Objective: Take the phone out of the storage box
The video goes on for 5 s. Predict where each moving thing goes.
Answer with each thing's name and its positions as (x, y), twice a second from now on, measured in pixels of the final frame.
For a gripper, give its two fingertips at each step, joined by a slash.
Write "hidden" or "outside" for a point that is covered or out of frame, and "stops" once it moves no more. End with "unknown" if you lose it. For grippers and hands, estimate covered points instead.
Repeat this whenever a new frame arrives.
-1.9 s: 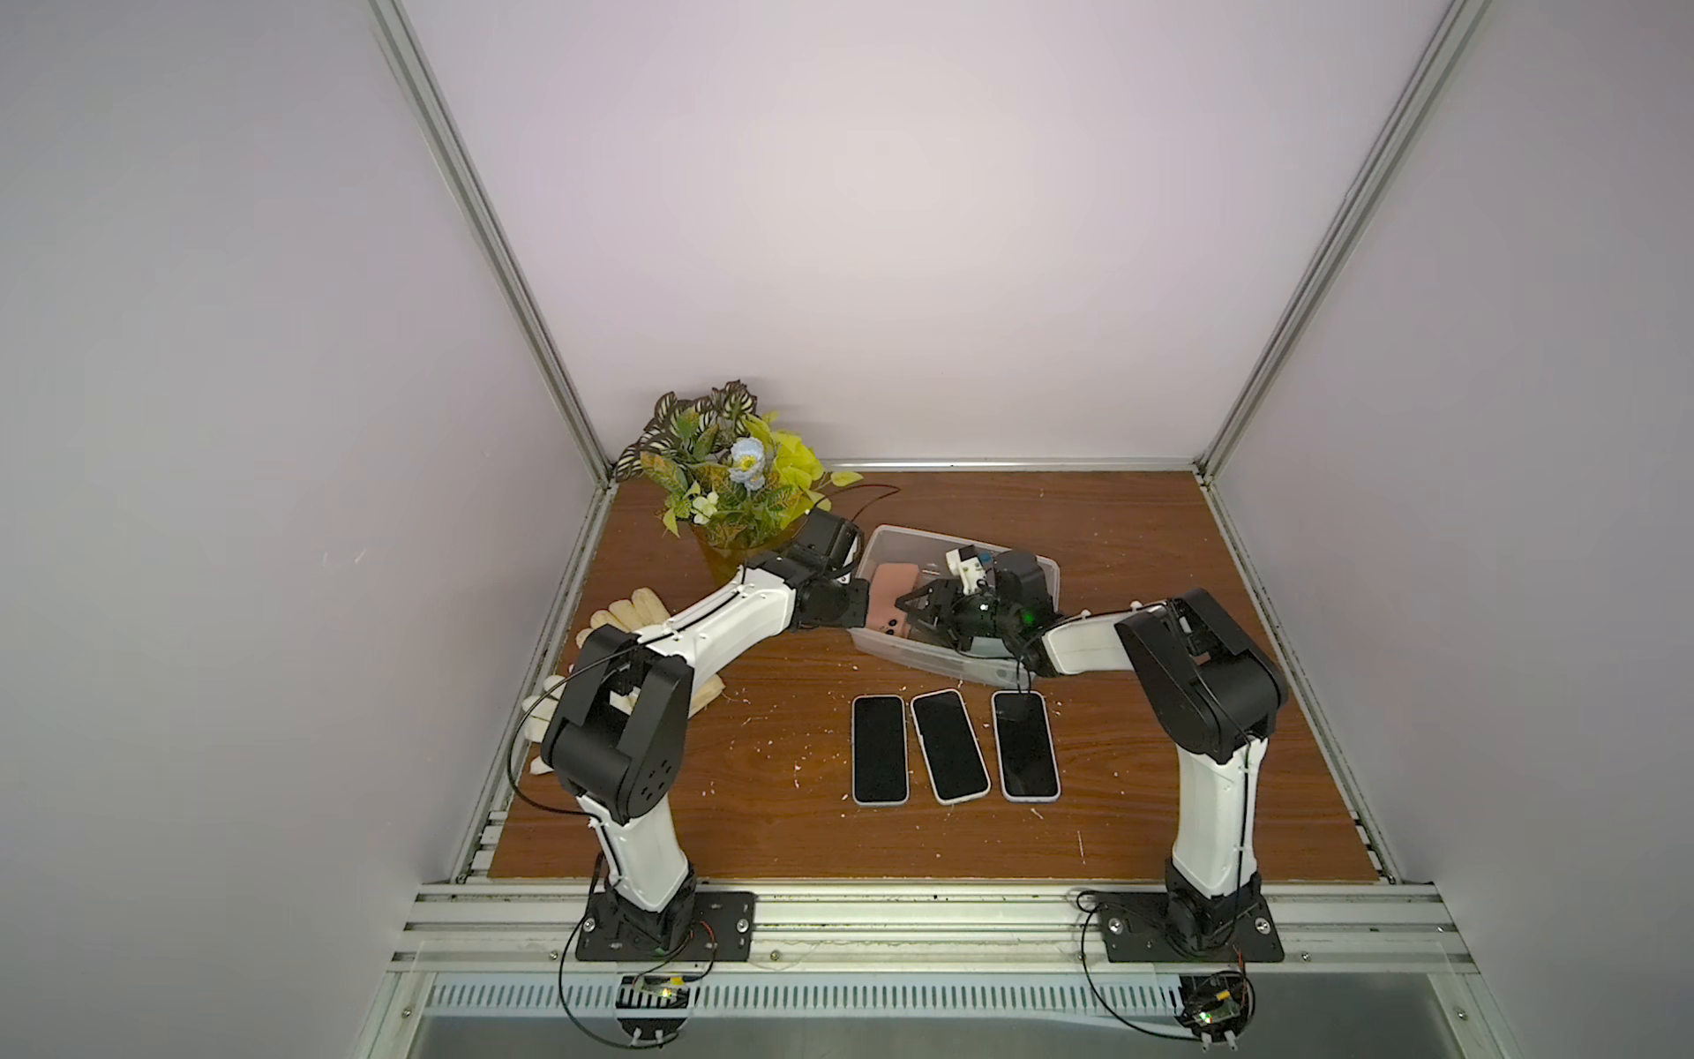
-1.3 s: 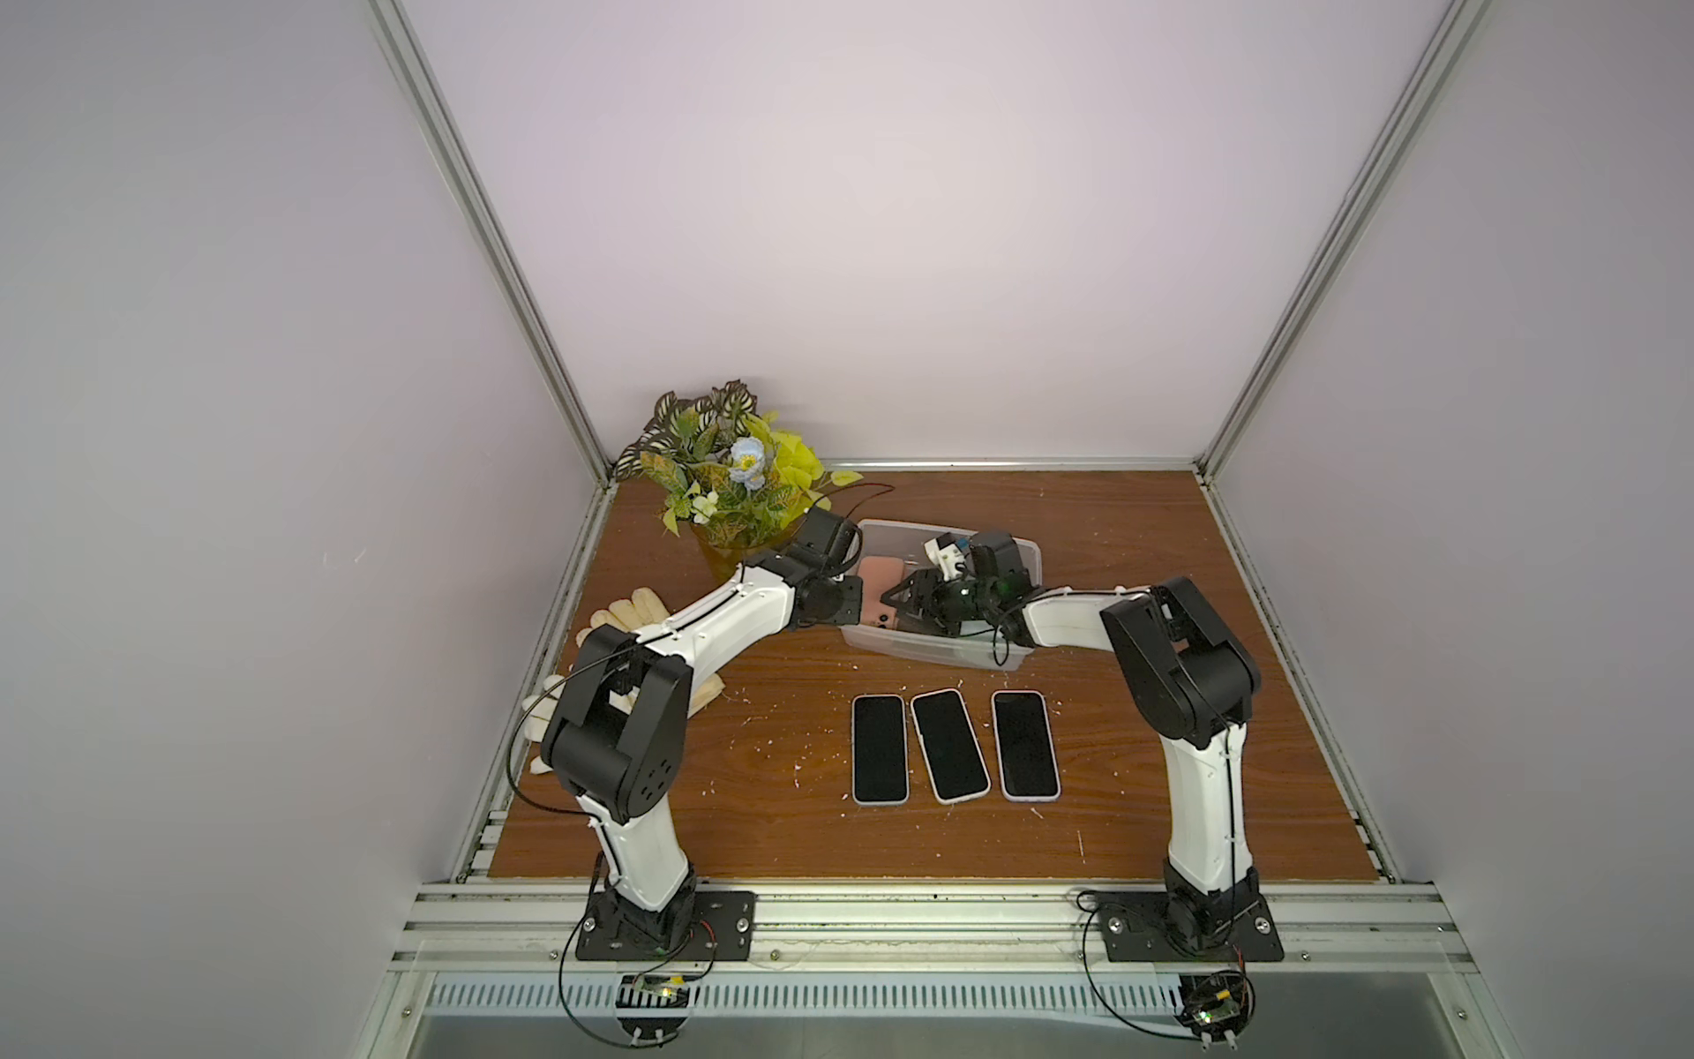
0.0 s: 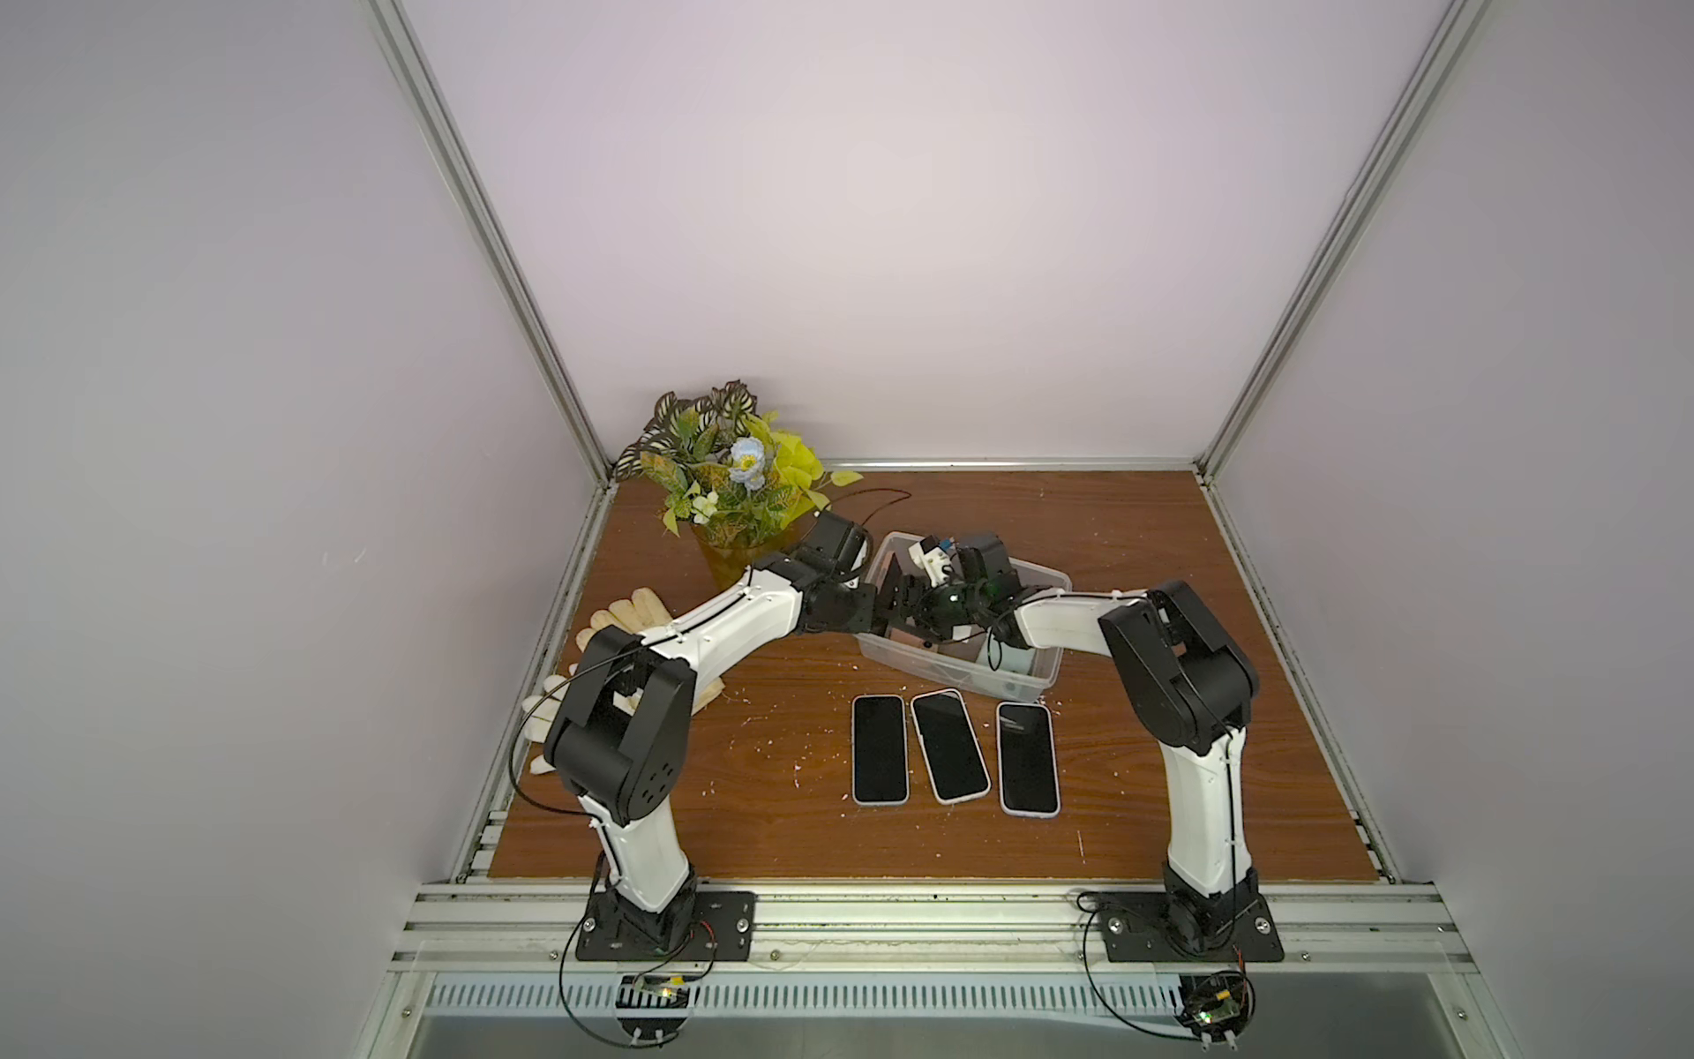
pink-cased phone: (887, 593) (892, 593) (895, 596) (895, 598) (898, 603) (902, 608) (900, 608) (897, 606) (897, 606) (905, 598) (929, 559)
robot's left gripper: (860, 616)/(865, 617) (864, 618)/(869, 618) (866, 618)/(871, 619) (866, 619)/(871, 620) (866, 620)/(872, 621) (863, 621)/(868, 621) (857, 621)/(863, 622) (856, 624)/(861, 624) (860, 626)/(865, 626) (857, 611)/(892, 612) (852, 584)/(870, 554)
robot's right gripper: (866, 608)/(887, 622) (873, 591)/(902, 607) (888, 596)/(919, 605) (879, 612)/(909, 623) (905, 619)/(935, 629) (895, 626)/(918, 639) (898, 620)/(910, 636) (893, 613)/(900, 628) (884, 628)/(888, 633) (902, 614)/(907, 615) (950, 594)/(956, 587)

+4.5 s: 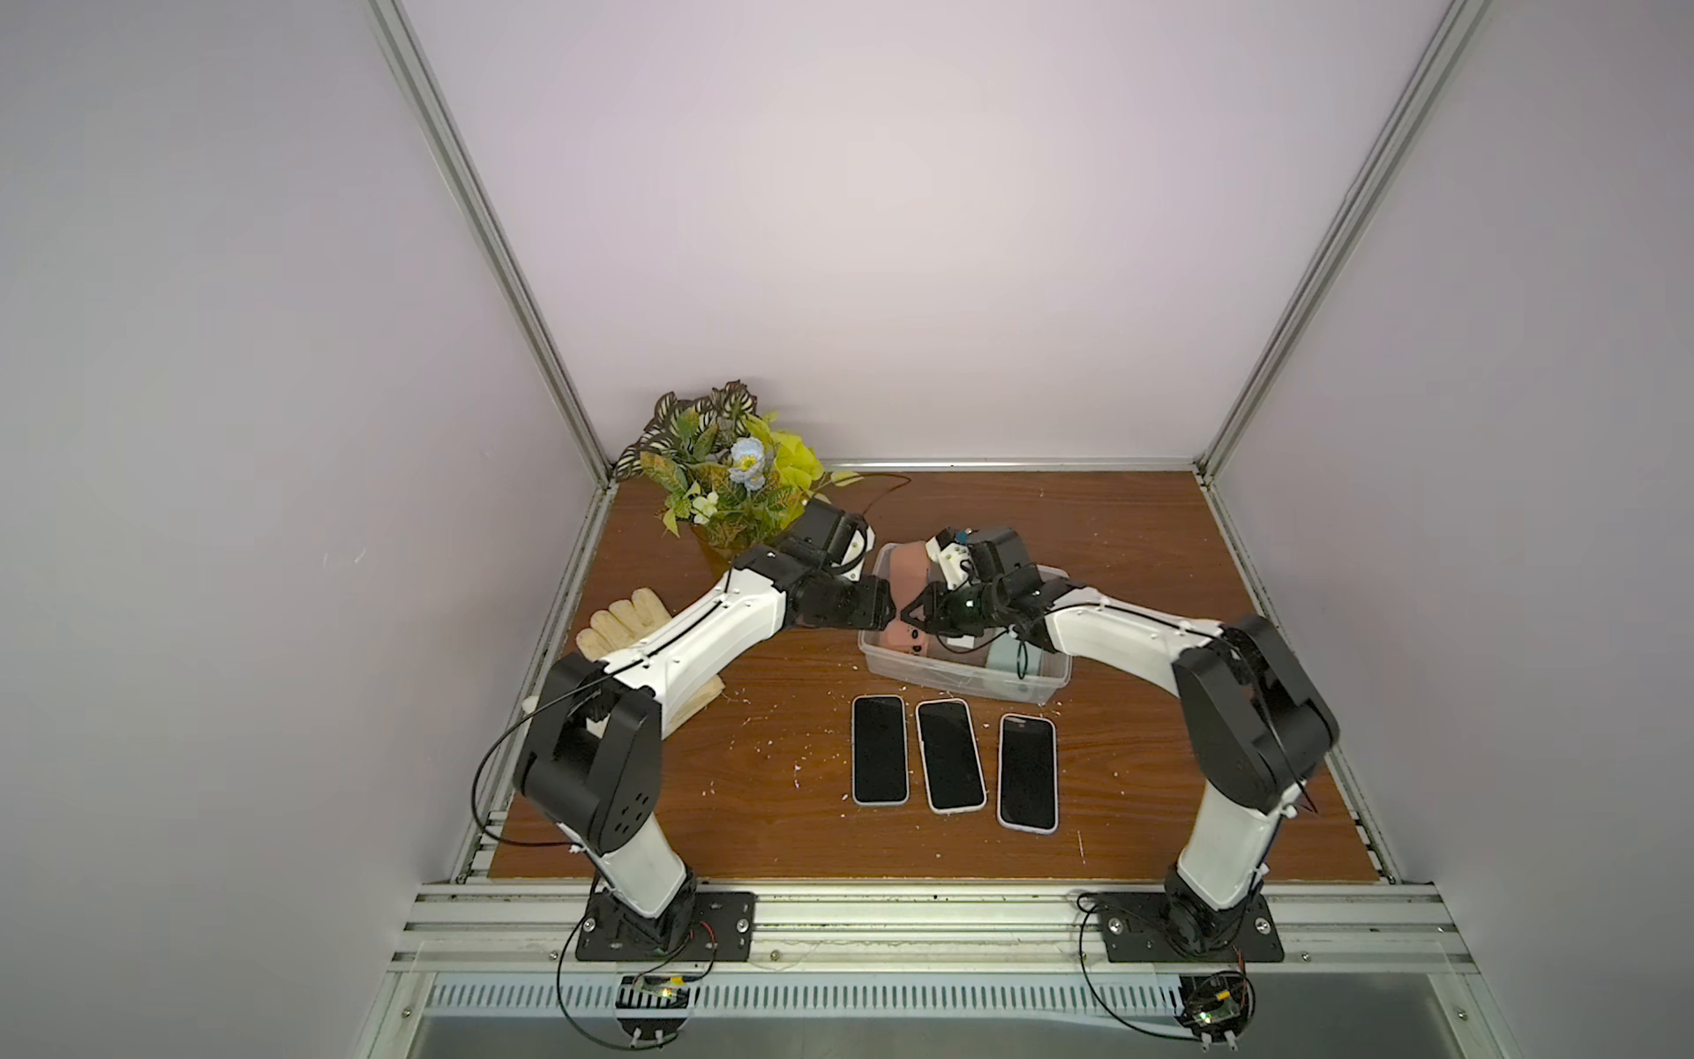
pink-cased phone: (905, 598) (929, 559) (909, 601) (897, 617) (798, 659) (749, 720) (784, 735) (796, 741) stops
robot's left gripper: (857, 611)/(892, 612) (852, 584)/(871, 554) (864, 611)/(870, 569) (876, 626)/(877, 621) (785, 658)/(787, 653) (742, 733)/(744, 728) (770, 758)/(777, 743) (746, 776)/(787, 719) (820, 613)/(870, 597) (877, 611)/(880, 611) (872, 614)/(877, 614)
robot's right gripper: (902, 614)/(907, 615) (950, 594)/(956, 587) (937, 614)/(940, 606) (916, 618)/(920, 606) (955, 547)/(1017, 506) (907, 596)/(946, 603) (910, 619)/(949, 639) (900, 613)/(935, 634) (900, 618)/(933, 637) (901, 623)/(930, 642) (902, 616)/(914, 638)

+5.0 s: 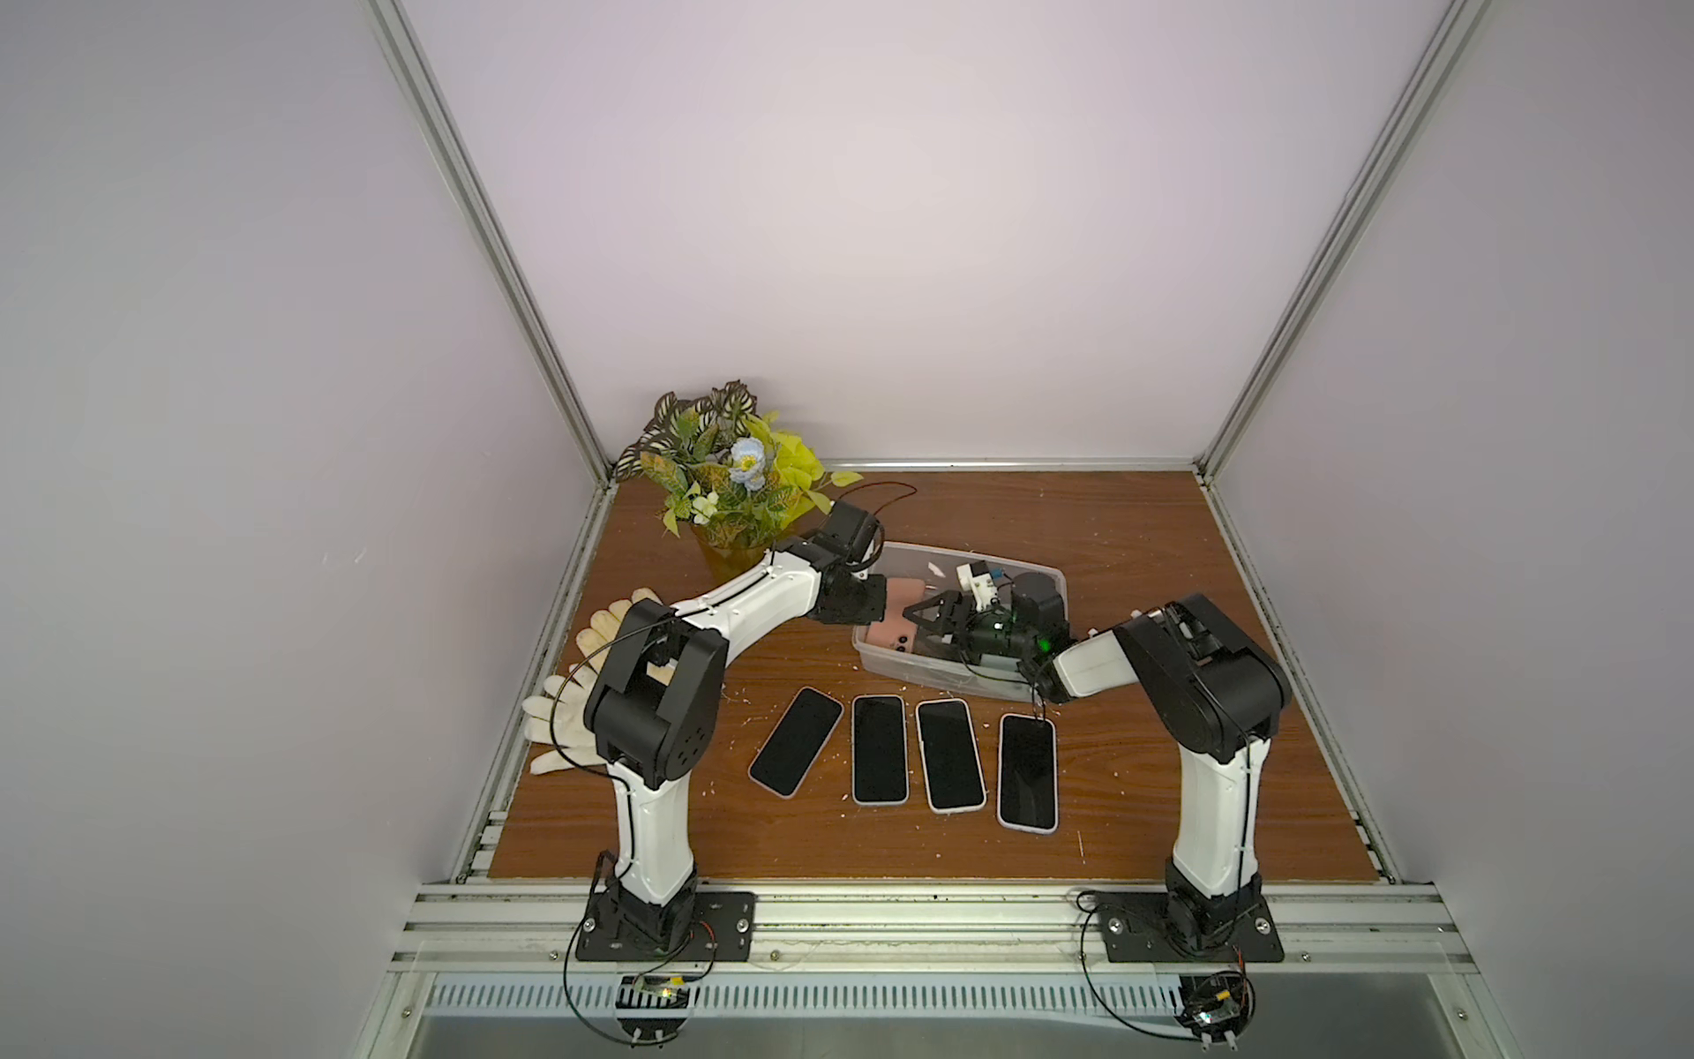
pink-cased phone: (895, 614) (888, 610) (887, 609) (903, 616) (916, 605) (942, 559) (931, 565) (917, 586) (897, 595) (791, 658) (732, 692)
robot's left gripper: (871, 614)/(876, 614) (871, 615)/(876, 615) (876, 616)/(880, 616) (878, 615)/(883, 615) (881, 616)/(889, 616) (869, 555)/(905, 542) (864, 566)/(884, 530) (895, 572)/(901, 552) (879, 587)/(881, 581) (750, 666)/(751, 660) (694, 710)/(696, 704)
robot's right gripper: (902, 614)/(913, 636) (875, 599)/(888, 616) (876, 612)/(890, 623) (900, 632)/(922, 642) (912, 630)/(920, 634) (951, 569)/(957, 567) (947, 594)/(953, 588) (940, 608)/(944, 599) (930, 622)/(963, 565) (955, 552)/(1016, 512) (955, 565)/(1012, 537)

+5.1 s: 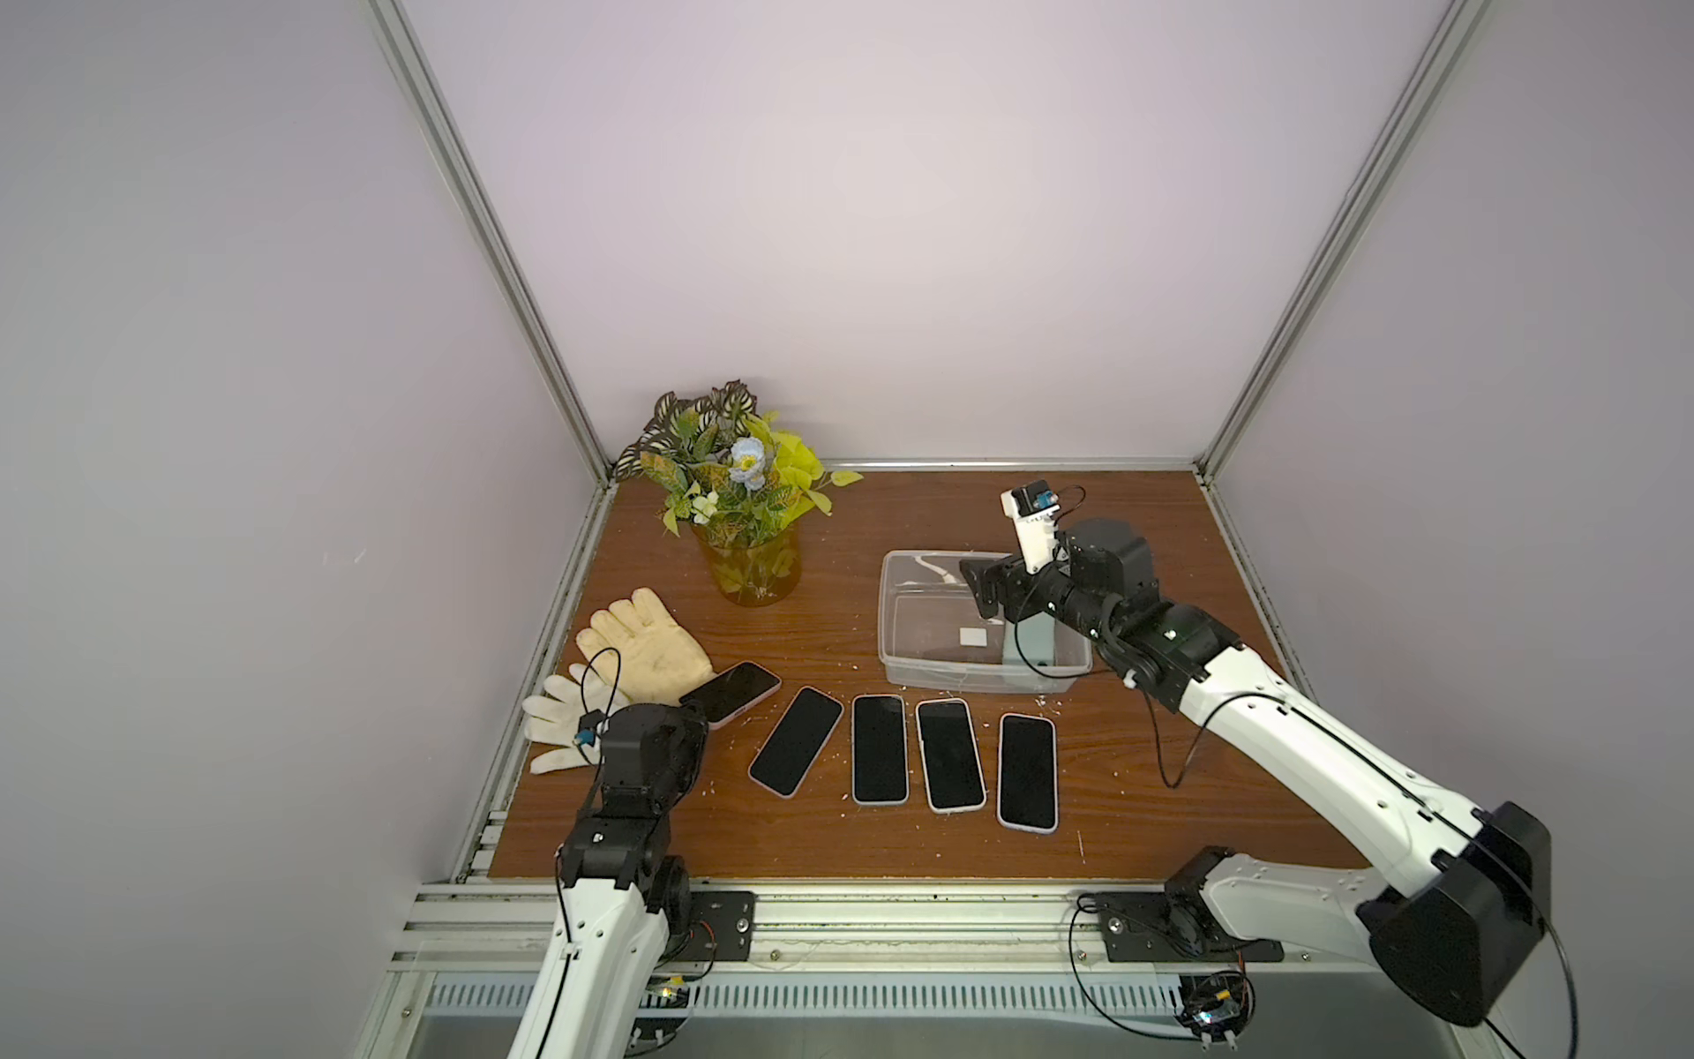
mint-green-cased phone: (1030, 635) (1030, 635) (1030, 635) (1030, 636) (1032, 639) (1032, 654) (1028, 651) (1019, 647) (1006, 638) (1006, 579) (985, 559)
robot's left gripper: (694, 714)/(695, 708) (679, 780)/(702, 716) (647, 698)/(700, 646) (844, 606)/(903, 597) (888, 631)/(906, 630) (890, 631)/(895, 631) (881, 629)/(887, 629) (875, 633)/(880, 632) (873, 634)/(881, 633) (863, 588)/(920, 571) (906, 540)/(949, 519)
robot's right gripper: (961, 564)/(1017, 540) (976, 602)/(1032, 599) (989, 630)/(1050, 626) (1001, 654)/(1062, 648) (999, 658)/(1060, 656) (952, 655)/(1009, 657) (993, 660)/(1056, 657) (982, 671)/(1043, 679) (992, 670)/(1039, 672) (993, 617)/(1040, 612) (974, 602)/(1018, 585)

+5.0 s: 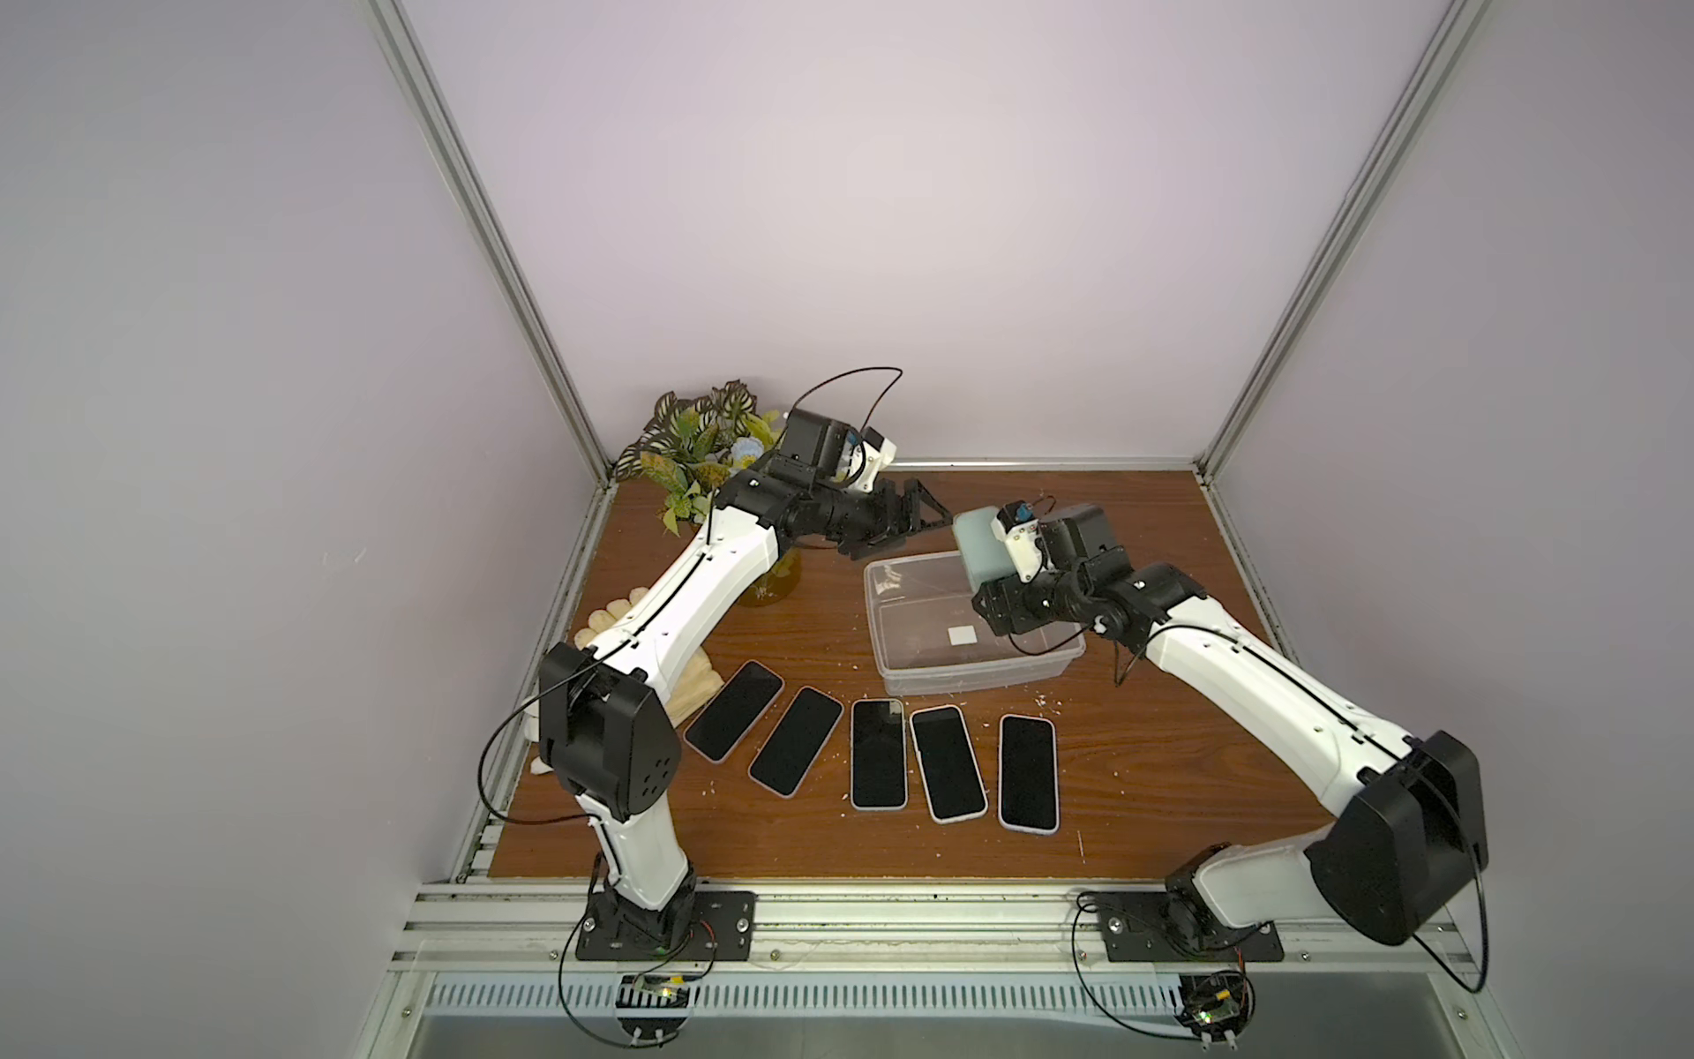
mint-green-cased phone: (985, 559) (958, 582) (961, 580) hidden (1096, 736) (1111, 766) stops
robot's left gripper: (905, 540)/(949, 519) (949, 567)/(968, 559) (955, 561)/(960, 560) (1093, 600)/(1099, 605) (1129, 727)/(1132, 735) (1159, 753)/(1161, 761) (1115, 759)/(1126, 806) (1081, 744)/(1111, 817) (912, 610)/(988, 658) (630, 640)/(707, 627) (651, 631)/(718, 624)
robot's right gripper: (974, 602)/(1018, 585) (952, 628)/(992, 602) (973, 602)/(1030, 579) (1121, 521)/(1193, 545) (1165, 489)/(1231, 528) (1155, 498)/(1220, 534) (1147, 512)/(1212, 546) (1134, 532)/(1197, 565) (1118, 574)/(1181, 591) (1101, 633)/(1164, 634) (1102, 617)/(1165, 618)

